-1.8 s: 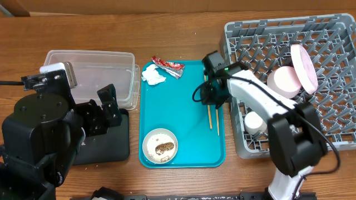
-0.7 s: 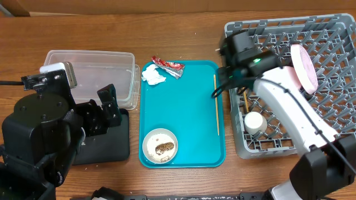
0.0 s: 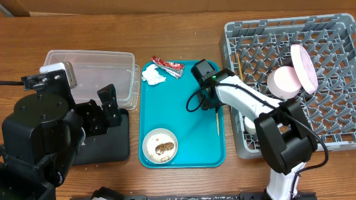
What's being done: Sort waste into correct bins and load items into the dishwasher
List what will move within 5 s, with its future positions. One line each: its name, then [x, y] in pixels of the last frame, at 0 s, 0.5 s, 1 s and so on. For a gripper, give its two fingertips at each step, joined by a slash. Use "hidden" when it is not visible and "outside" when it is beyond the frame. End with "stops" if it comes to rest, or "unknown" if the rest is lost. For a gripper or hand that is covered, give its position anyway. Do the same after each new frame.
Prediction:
wooden chopstick: [216, 105] [207, 108] [219, 99] [231, 91] [243, 82] stops
robot's right gripper: [209, 103]/[219, 100] [208, 106]/[208, 106] [210, 73]/[210, 73] [244, 59]/[244, 59] [224, 65]/[243, 62] [212, 89]/[241, 77] [241, 77]/[276, 67] [262, 93]/[298, 85] [254, 115]/[286, 108] [250, 114]/[281, 108] [250, 115]/[280, 109]

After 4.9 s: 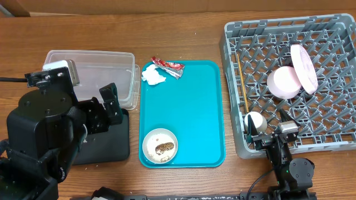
red foil wrapper: [169, 67] [169, 67] [169, 67] [169, 67] [169, 67] hidden [169, 67] [171, 70] [168, 71] [138, 72] [104, 79]
robot's left gripper: [73, 95]/[115, 87] [73, 95]/[115, 87] [95, 80]/[134, 73] [153, 61]/[178, 57] [173, 71]/[189, 65] [172, 74]/[185, 70] [169, 69]/[184, 60] [173, 71]/[178, 68] [175, 76]/[175, 76] [143, 67]/[143, 67] [108, 68]/[118, 58]

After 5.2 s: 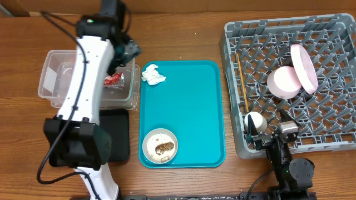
red foil wrapper: [107, 82] [106, 82] [106, 82] [105, 83] [100, 88] [97, 87] [97, 87] [97, 87] [97, 87] [97, 87] hidden
crumpled white napkin: [153, 75] [153, 75] hidden hidden [102, 94] [100, 92] [100, 92] [100, 92] [100, 92] [100, 92] hidden
pale grey bowl: [160, 146] [160, 146] [160, 146] [160, 146] [160, 146] [160, 146] [160, 146] [159, 141] [157, 131] [148, 122] [118, 119]
brown food scrap: [165, 148] [165, 148] [165, 148] [165, 148] [165, 148] [165, 148] hidden hidden hidden hidden [118, 125]
white rice: [160, 147] [160, 147] [160, 147] [160, 147] [160, 147] [160, 147] [160, 147] [159, 143] [157, 133] [148, 124] [116, 124]
robot's left gripper: [117, 67]/[135, 54] [148, 69]/[167, 68] [156, 80]/[156, 80] [109, 68]/[120, 62] [108, 79]/[132, 70] [162, 120]/[181, 122] [169, 144]/[181, 146] [177, 139]/[183, 141] [176, 139]/[176, 139] [165, 117]/[165, 117] [128, 114]/[128, 114]

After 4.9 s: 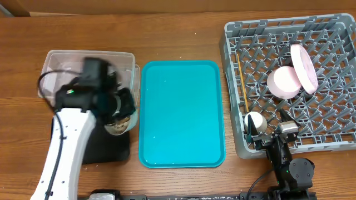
pale grey bowl: [120, 117] [110, 126] [105, 119] [104, 119] [120, 121] [165, 78] [234, 52] [262, 57] [256, 63] [248, 66] [243, 69]
brown food scrap: [121, 122] [107, 136] [94, 149] [92, 152] [92, 152] [92, 152] hidden [92, 152] [92, 152] hidden hidden
white rice: [118, 122] [108, 133] [105, 139] [104, 140] [103, 140] [102, 138] stops
robot's left gripper: [133, 110]/[133, 110] [113, 118]/[113, 118] [101, 113]/[101, 113] [103, 115]/[103, 115] [115, 118]/[115, 118] [174, 74]/[174, 74] [243, 49]/[243, 49] [263, 56]/[264, 55] [258, 60]/[264, 55] [227, 60]/[237, 46] [181, 74]/[203, 63]

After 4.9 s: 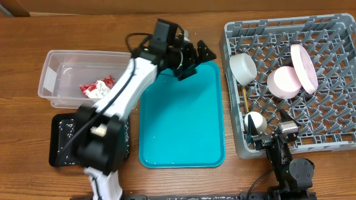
robot's left gripper: [194, 71]/[213, 58] [124, 95]/[158, 91] [117, 101]/[151, 100] [110, 86]/[146, 96] [100, 114]/[134, 121] [112, 115]/[142, 121] stops

